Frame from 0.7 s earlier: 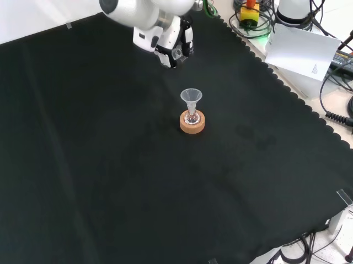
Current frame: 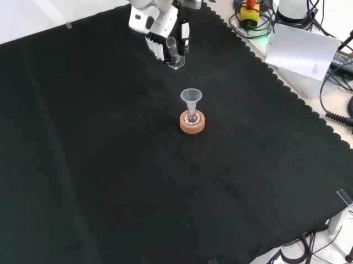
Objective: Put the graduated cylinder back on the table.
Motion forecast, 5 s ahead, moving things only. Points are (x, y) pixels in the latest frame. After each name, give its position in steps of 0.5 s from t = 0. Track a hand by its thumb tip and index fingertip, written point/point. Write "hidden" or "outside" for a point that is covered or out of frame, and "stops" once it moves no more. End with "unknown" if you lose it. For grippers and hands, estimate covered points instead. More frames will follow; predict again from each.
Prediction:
clear graduated cylinder: (174, 52) (168, 58) (161, 63) (157, 72) (153, 83) (151, 92) (149, 97) (147, 100) (146, 102) stops
robot hand: (185, 53)/(172, 63) (178, 60)/(164, 66) (171, 67)/(156, 69) (166, 76)/(151, 76) (163, 87)/(146, 87) (160, 96)/(144, 96) (159, 101)/(142, 101) (157, 105)/(140, 105) (156, 105)/(139, 106) stops

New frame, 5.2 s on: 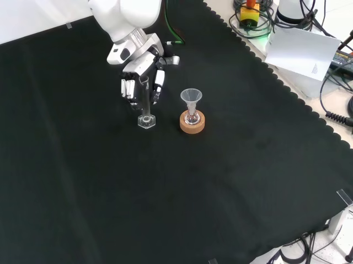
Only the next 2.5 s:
robot hand: (154, 103)/(138, 107) (155, 101)/(132, 108) (156, 100)/(125, 108) (158, 94)/(121, 101) (162, 80)/(121, 85) (164, 63)/(122, 65)

